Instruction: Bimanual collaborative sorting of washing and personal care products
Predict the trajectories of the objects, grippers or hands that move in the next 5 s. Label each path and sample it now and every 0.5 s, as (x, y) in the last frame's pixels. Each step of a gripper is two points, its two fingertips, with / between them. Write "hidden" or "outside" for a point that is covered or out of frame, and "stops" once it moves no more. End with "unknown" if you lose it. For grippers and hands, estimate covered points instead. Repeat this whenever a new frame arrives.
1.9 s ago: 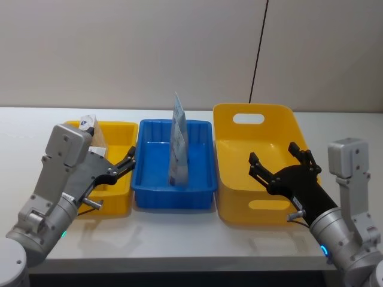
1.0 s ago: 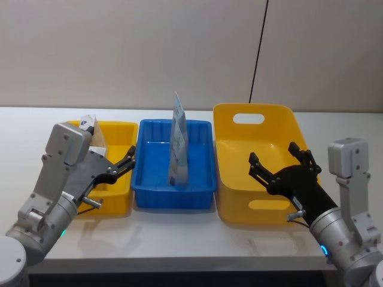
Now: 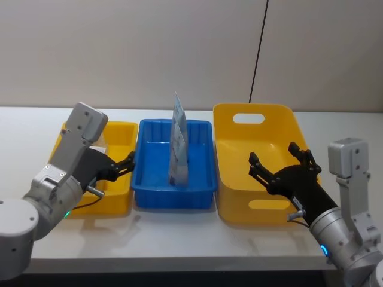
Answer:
white patterned tissue pack: (95, 168) (95, 168) (95, 168) (95, 168) (95, 168) (95, 168) (95, 168) (95, 168) (92, 167) (89, 164) (85, 147)
robot's left gripper: (95, 136)/(130, 155) (84, 142)/(120, 159) (77, 148)/(113, 164) (73, 152)/(109, 166) (75, 158)/(110, 170) (76, 160)/(111, 171) (73, 161)/(108, 171) (77, 161)/(105, 169) (84, 163)/(98, 167) (82, 163)/(95, 167) (74, 140)/(87, 145)

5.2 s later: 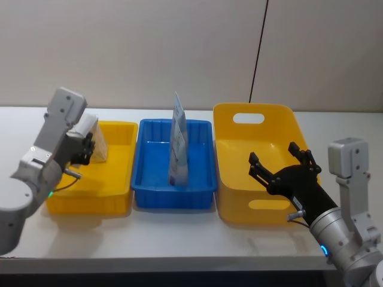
white patterned tissue pack: (84, 136) (101, 125) (118, 114) (145, 114) (180, 127) (193, 148) (181, 151) (171, 156) (166, 160) (164, 162) (163, 162)
robot's left gripper: (73, 128)/(87, 135) (86, 109)/(100, 118) (108, 100)/(120, 111) (140, 101)/(150, 113) (174, 113)/(182, 127) (187, 131)/(194, 145) (175, 134)/(182, 149) (165, 141)/(171, 156) (161, 146)/(165, 161) stops
robot's right gripper: (253, 154)/(291, 143) (253, 154)/(291, 143) (253, 154)/(291, 143) (253, 154)/(291, 143) (253, 154)/(291, 143) (253, 154)/(291, 143) (253, 154)/(291, 143) (253, 154)/(291, 143) (253, 154)/(291, 143) (249, 153)/(285, 139) (243, 151)/(274, 131)

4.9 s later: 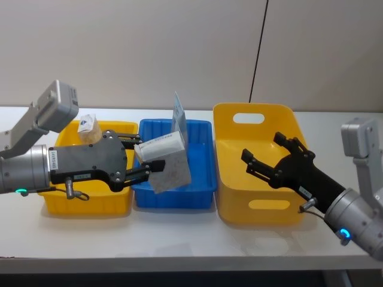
robot's right gripper: (244, 151)/(276, 133) (233, 150)/(258, 127) (227, 152)/(247, 126) (224, 150)/(244, 124) (209, 157)/(224, 129) (194, 165)/(201, 135) (184, 171)/(188, 140) (173, 176)/(174, 144) (163, 175)/(165, 145) (161, 169)/(161, 153) (161, 169)/(161, 156)

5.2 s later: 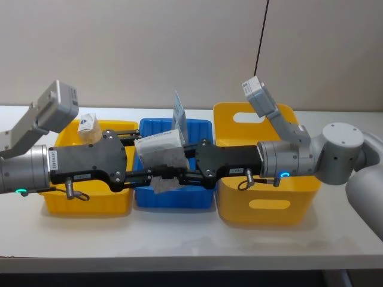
white patterned tissue pack: (163, 161) (166, 160) (193, 152) (220, 145) (242, 137) (262, 134) (279, 136) (294, 138) (298, 135) (286, 149) (269, 176)
robot's left gripper: (158, 143)/(165, 168) (155, 135)/(166, 177) stops
robot's right gripper: (161, 169)/(161, 156) (164, 168)/(164, 156) (186, 162)/(187, 149) (216, 151)/(218, 138) (237, 141)/(242, 131) (256, 138)/(264, 129) (274, 139)/(284, 132) (291, 142)/(302, 137) (295, 137)/(307, 133) (276, 128)/(300, 120) (259, 122)/(292, 110)

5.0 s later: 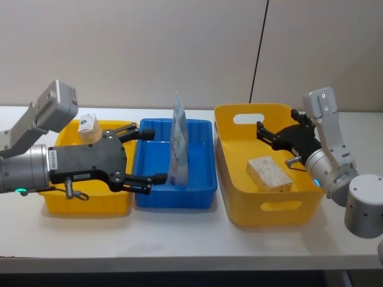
robot's right gripper: (259, 122)/(292, 110) (244, 125)/(277, 112) (211, 146)/(243, 129) (193, 166)/(226, 146) (188, 170)/(222, 150) (184, 167)/(218, 149) (182, 160)/(214, 143) (173, 156)/(204, 139) (166, 155)/(196, 137) (169, 150)/(186, 140) (179, 147)/(183, 145)

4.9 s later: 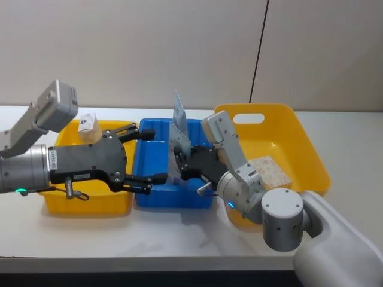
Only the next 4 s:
light blue refill pouch: (178, 157) (184, 152) (188, 131) (207, 112) (233, 116) (246, 142) (252, 160) (257, 176) (262, 188)
robot's right gripper: (177, 148)/(183, 144) (183, 138)/(186, 136) (188, 114)/(191, 113) (209, 91)/(212, 90) (250, 91)/(253, 90) (258, 99)/(265, 97) (233, 111)/(256, 102) (233, 115)/(268, 104) (246, 119)/(283, 108)

